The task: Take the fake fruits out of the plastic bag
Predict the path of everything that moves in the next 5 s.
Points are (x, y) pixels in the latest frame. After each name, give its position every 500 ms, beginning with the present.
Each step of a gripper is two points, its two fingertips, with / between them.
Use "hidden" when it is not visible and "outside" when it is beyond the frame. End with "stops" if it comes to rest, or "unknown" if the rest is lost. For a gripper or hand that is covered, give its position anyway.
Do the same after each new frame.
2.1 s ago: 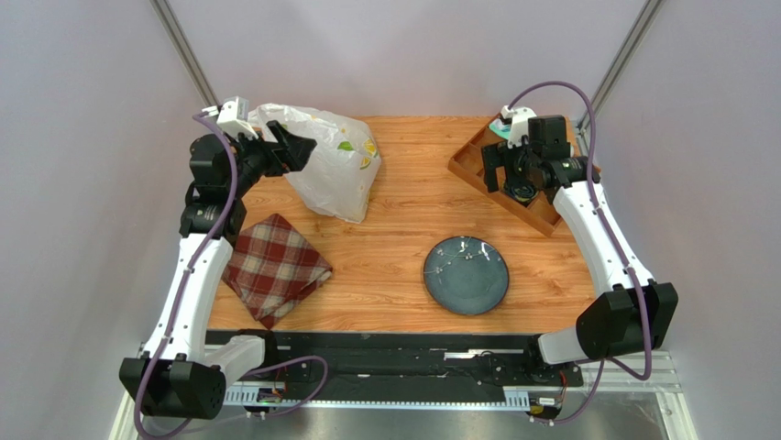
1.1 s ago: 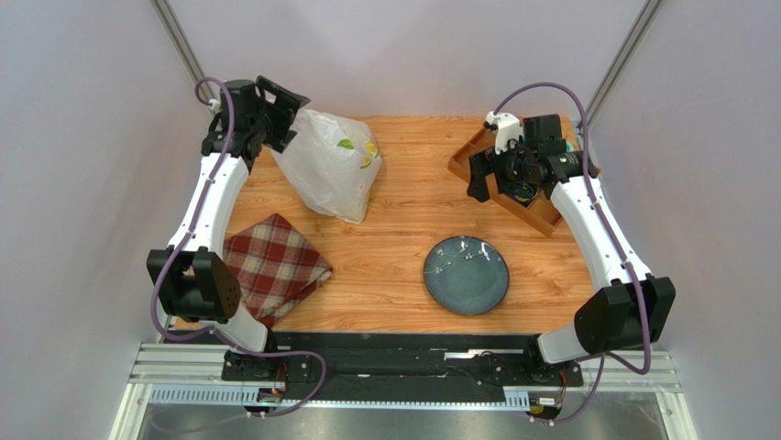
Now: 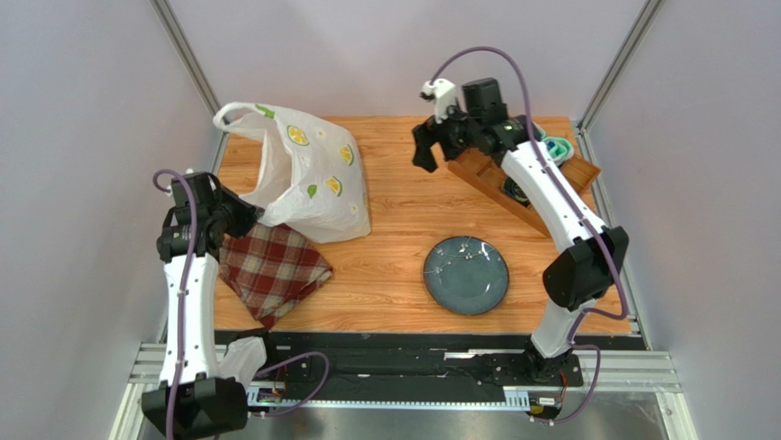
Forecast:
white plastic bag: (306, 174) (305, 180) (306, 182) (306, 185) (323, 172) (337, 169) (347, 174) (354, 179) (349, 183) (351, 185) (366, 193)
robot's left gripper: (265, 211)/(265, 211) (275, 247)/(275, 247) (274, 246)/(274, 246) (275, 245)/(275, 245) (297, 192)/(297, 192) (311, 63)/(311, 63) (347, 84)/(347, 84) (323, 209)/(323, 209) (313, 216)/(313, 216) (312, 217)/(312, 217) (313, 175)/(313, 175)
robot's right gripper: (413, 163)/(437, 142) (313, 164)/(334, 138) (281, 196)/(302, 171) (292, 197)/(309, 182) (328, 153)/(328, 153) (384, 74)/(384, 74) (401, 127)/(405, 126) (368, 143)/(388, 129) (339, 173)/(353, 150) (331, 173)/(345, 147) (356, 123)/(356, 123)

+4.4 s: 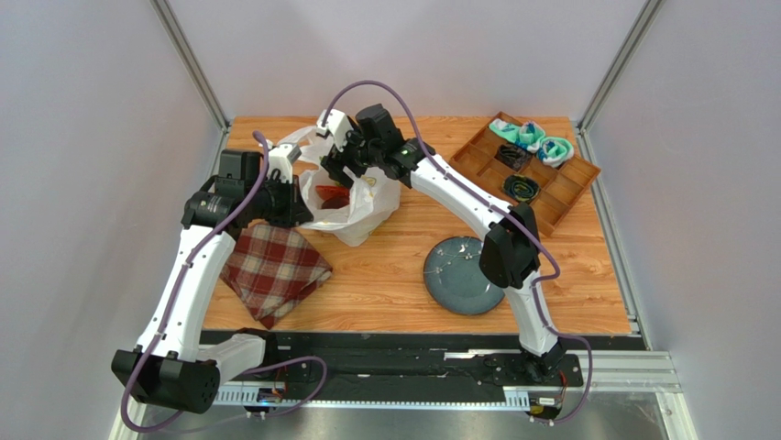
white plastic bag: (348, 184) (363, 191) (378, 198) (392, 206) (401, 206) (402, 210) (402, 207) (402, 207) (402, 207) (409, 199) (410, 199)
watermelon slice: (333, 194) hidden hidden hidden (388, 208) (388, 210) (387, 207) (387, 207) (390, 204) (394, 196) (441, 216)
green pear: hidden hidden hidden hidden (410, 199) hidden hidden hidden hidden (400, 182) (400, 186)
dark red apple: (333, 204) hidden hidden hidden (371, 209) (371, 210) (374, 209) (375, 208) (372, 208) (376, 193) (379, 194)
robot's left gripper: (312, 217)/(312, 217) (312, 200)/(312, 200) (315, 62)/(315, 62) (347, 252)/(347, 252) (355, 230)/(355, 230) (352, 231)/(352, 231) (362, 222)/(362, 222) (364, 219)/(364, 219) (364, 219)/(364, 219) (367, 183)/(367, 183) (369, 183)/(369, 183)
robot's right gripper: (331, 177)/(344, 151) (352, 152)/(352, 152) (423, 50)/(423, 50) (434, 208)/(450, 200) (400, 183)/(405, 175) (412, 221)/(416, 216) (392, 213)/(405, 200) (393, 217)/(402, 209) (401, 208)/(401, 208) (421, 213)/(421, 213) (474, 237)/(474, 236)

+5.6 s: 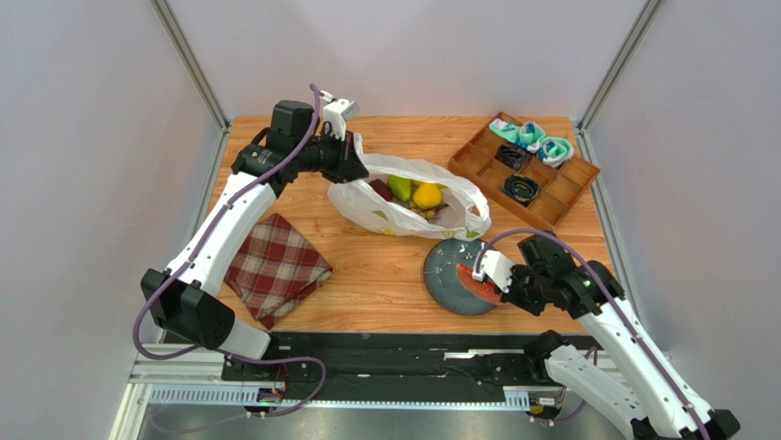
white plastic bag: (408, 196) (410, 199) (408, 199) (408, 209) (401, 213) (396, 214) (387, 220) (379, 227) (382, 231) (385, 223) (387, 223)
watermelon slice: (477, 284) (477, 255) (471, 255) (475, 255) (474, 255) (473, 255) (473, 255) (473, 255) (473, 255) hidden (473, 255)
yellow-green star fruit: hidden (387, 221) (387, 221) (382, 223) (383, 224) (382, 228) (372, 233) (364, 237) (381, 224) (438, 255) hidden
yellow pear: (427, 195) (427, 195) (427, 196) (427, 197) hidden hidden hidden hidden hidden (412, 212) (410, 212)
dark red apple: (379, 191) (379, 195) (379, 195) (379, 199) (379, 200) hidden hidden hidden (367, 214) stops
bunch of small brown fruits: (422, 213) (419, 218) (419, 218) (417, 221) (414, 223) (409, 227) (403, 232) stops
robot's left gripper: (368, 173)/(368, 173) (369, 187)/(369, 187) (370, 189)/(370, 189) (367, 209)/(367, 209) (345, 243)/(345, 243) (320, 250)/(320, 250) (322, 257)/(322, 257) (325, 251)/(325, 251) (334, 225)/(334, 225) (338, 210)/(338, 210) (339, 208)/(339, 208)
robot's right gripper: (514, 301)/(514, 300) (502, 269)/(502, 268) (496, 273)/(509, 250) (448, 215)/(456, 197) (397, 228)/(405, 219) (368, 230)/(386, 212) (354, 244)/(371, 224) (358, 240)/(366, 230) (373, 227)/(381, 213) (449, 263)/(448, 244) (489, 317)/(483, 300)

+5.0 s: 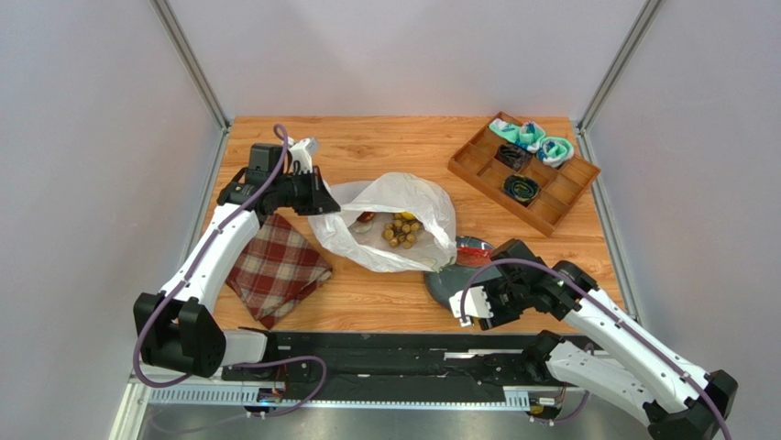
white plastic bag: (387, 223) (387, 223) (387, 223) (386, 222) (382, 225) (374, 226) (370, 223) (379, 208) (384, 205) (384, 205) (376, 202)
dark red apple: (365, 216) (365, 216) (365, 216) (365, 216) (366, 212) hidden hidden (371, 210) (378, 202) stops
robot's left gripper: (339, 208)/(339, 208) (339, 208)/(339, 208) (340, 209)/(340, 209) (339, 207)/(339, 207) (321, 194)/(341, 207) (372, 216)/(382, 229) (372, 216)/(392, 224) (352, 211)/(375, 211) (362, 201)/(385, 201) (373, 202)/(373, 202) (310, 213)/(310, 213)
robot's right gripper: (490, 315)/(484, 298) (488, 299)/(483, 275) (478, 250)/(485, 215) (429, 250)/(441, 213) (428, 214)/(428, 214) (417, 196)/(417, 196) (415, 210)/(415, 210) (418, 217)/(418, 217) (423, 231)/(423, 231) stops

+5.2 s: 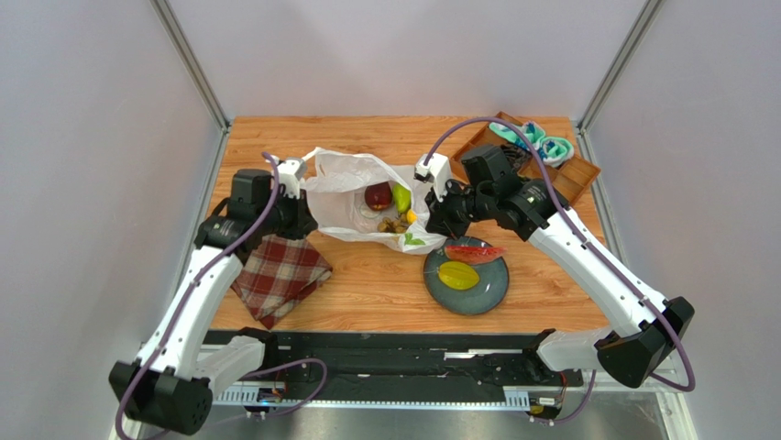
white plastic bag: (372, 201) (372, 200) (359, 217) (342, 241) (340, 245) (343, 246) (355, 233) (362, 225) (369, 219) (369, 217) (369, 213)
yellow pear: (412, 217) (412, 217) (385, 226) (352, 237) (361, 231) (365, 228) (371, 224) (381, 220) (389, 216) (390, 216) (382, 204)
green pear: (402, 197) (400, 200) (400, 200) hidden hidden hidden (336, 218) (357, 215) (367, 207) stops
dark red apple: (378, 196) (378, 196) (378, 196) hidden hidden hidden hidden hidden hidden (344, 202) (340, 205)
bunch of small brown fruits: (394, 225) (394, 225) (372, 236) (342, 253) (344, 255) (346, 254) (358, 246) (364, 239) (368, 233) stops
yellow oblong fruit: hidden hidden hidden hidden hidden hidden (382, 211) (389, 209) hidden hidden (393, 199)
robot's left gripper: (314, 224)/(316, 225) (282, 160)/(317, 170) (307, 183)/(307, 183) (283, 208)/(301, 218) (366, 239)/(369, 246) (361, 248)/(363, 250) (352, 210)/(376, 223) (372, 203)/(386, 213) (386, 195)/(397, 203) (392, 202)/(394, 204) (389, 199)/(389, 199)
robot's right gripper: (427, 229)/(427, 229) (430, 229)/(430, 229) (428, 227)/(428, 227) (425, 230)/(425, 229) (412, 210)/(412, 210) (416, 214)/(416, 214) (421, 220)/(421, 220) stops

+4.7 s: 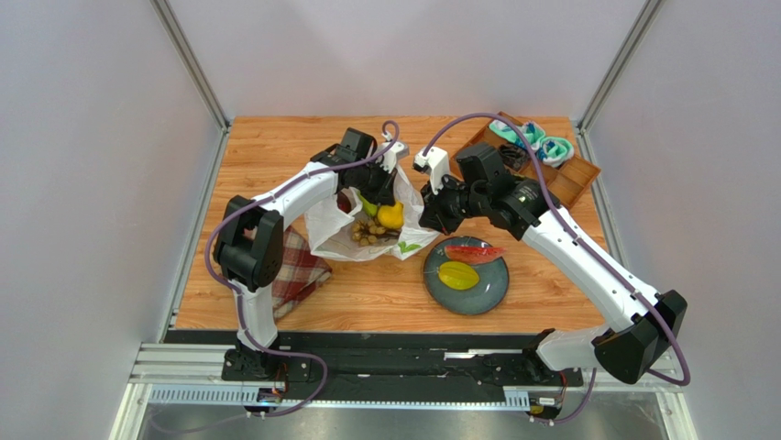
white plastic bag: (369, 217) (369, 211) (371, 207) (373, 201) (369, 200) (369, 200) (369, 201) (378, 214) stops
yellow-green star fruit: (458, 275) (458, 275) (458, 275) (458, 275) (459, 275) (463, 279) (472, 288) stops
yellow pear: (390, 216) (378, 199) (391, 225) (421, 261) (426, 256) (435, 260) (445, 272) stops
green pear: (370, 205) (365, 199) (369, 191) hidden hidden hidden hidden (367, 191) hidden hidden (354, 206)
dark red apple: (344, 202) (338, 207) hidden hidden hidden hidden hidden hidden hidden hidden (338, 232)
yellow oblong fruit: hidden (392, 198) (385, 191) (382, 180) (376, 176) (375, 176) (375, 176) (380, 182) hidden hidden hidden
robot's left gripper: (394, 203)/(394, 203) (381, 182)/(381, 182) (382, 210)/(382, 210) (416, 248)/(416, 248) (431, 249)/(431, 249) (438, 252)/(438, 252) (428, 246)/(435, 261) (368, 180)/(390, 212) (361, 209)/(380, 237) (369, 238)/(369, 238) (331, 217)/(331, 217)
robot's right gripper: (420, 224)/(421, 223) (423, 221)/(423, 221) (421, 206)/(421, 206) (417, 188)/(417, 188) (426, 182)/(426, 182) (428, 181)/(429, 181) (426, 184)/(426, 184) (431, 195)/(431, 195) (430, 198)/(430, 198) (434, 199)/(436, 198) (379, 170)/(392, 149)

